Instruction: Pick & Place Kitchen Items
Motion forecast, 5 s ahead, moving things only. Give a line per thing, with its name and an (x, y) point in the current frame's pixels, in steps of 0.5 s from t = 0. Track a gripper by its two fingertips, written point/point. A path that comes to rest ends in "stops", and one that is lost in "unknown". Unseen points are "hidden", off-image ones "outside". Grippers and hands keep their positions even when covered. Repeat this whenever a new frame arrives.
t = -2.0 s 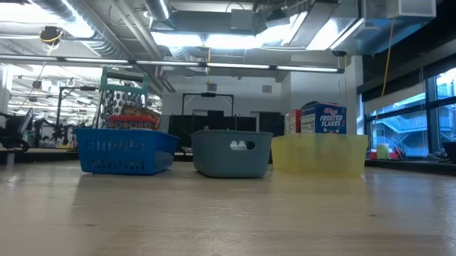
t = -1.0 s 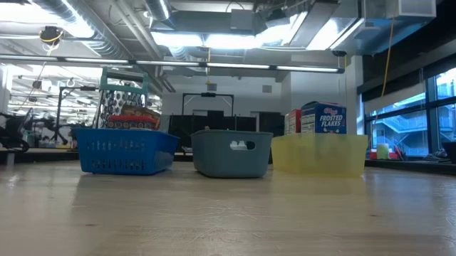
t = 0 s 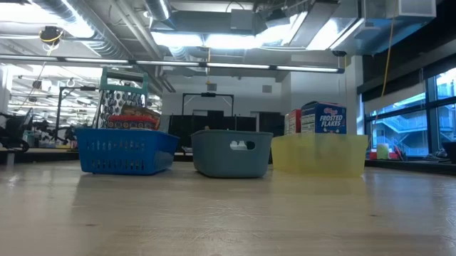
green Apple Jacks cereal box: hidden hidden hidden hidden hidden hidden (32, 0) (88, 0) (152, 3) (178, 6) (189, 7)

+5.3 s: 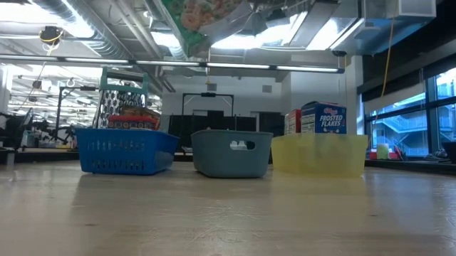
green Apple Jacks cereal box: (195, 7) (204, 13) (211, 19) (217, 22) (223, 20) (247, 16) (311, 13) (383, 18) (405, 33) (368, 58) (348, 77)
robot's right gripper: outside outside outside outside outside outside outside outside outside/(384, 7) (364, 31)/(356, 40) (344, 56)/(337, 63)

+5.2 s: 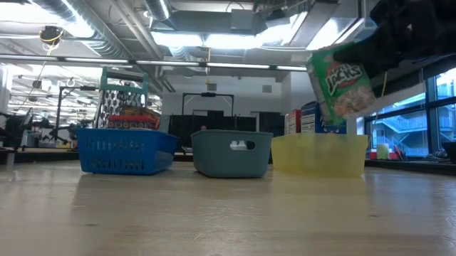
green Apple Jacks cereal box: (342, 84) (331, 91) (322, 98) (317, 102) (318, 102) (321, 105) (328, 116) (324, 123) (321, 127) stops
robot's right gripper: (333, 57)/(328, 63) (323, 73)/(319, 78) (316, 86)/(313, 88) (312, 86)/(311, 88) (313, 86)/(312, 88) (316, 88)/(318, 89) (321, 101)/(322, 102) (320, 99)/(323, 103) (316, 80)/(319, 83) (316, 65)/(318, 66) (317, 77)/(317, 77)

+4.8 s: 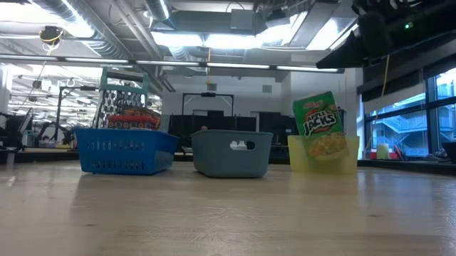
green Apple Jacks cereal box: (321, 127) (321, 127) (321, 134) (320, 139) stops
robot's right gripper: (316, 67)/(316, 67) (319, 86)/(319, 86) (328, 101)/(328, 101) (329, 106)/(329, 106) (326, 92)/(327, 92) (349, 8)/(347, 12) (397, 1)/(393, 7) outside outside outside outside

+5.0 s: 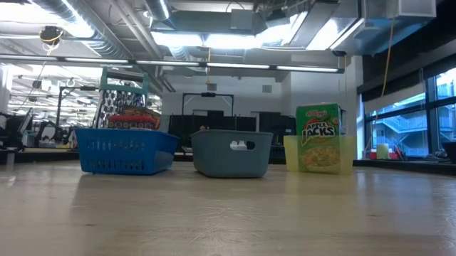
robot's left gripper: outside outside outside outside outside outside (134, 2)/outside outside outside outside outside

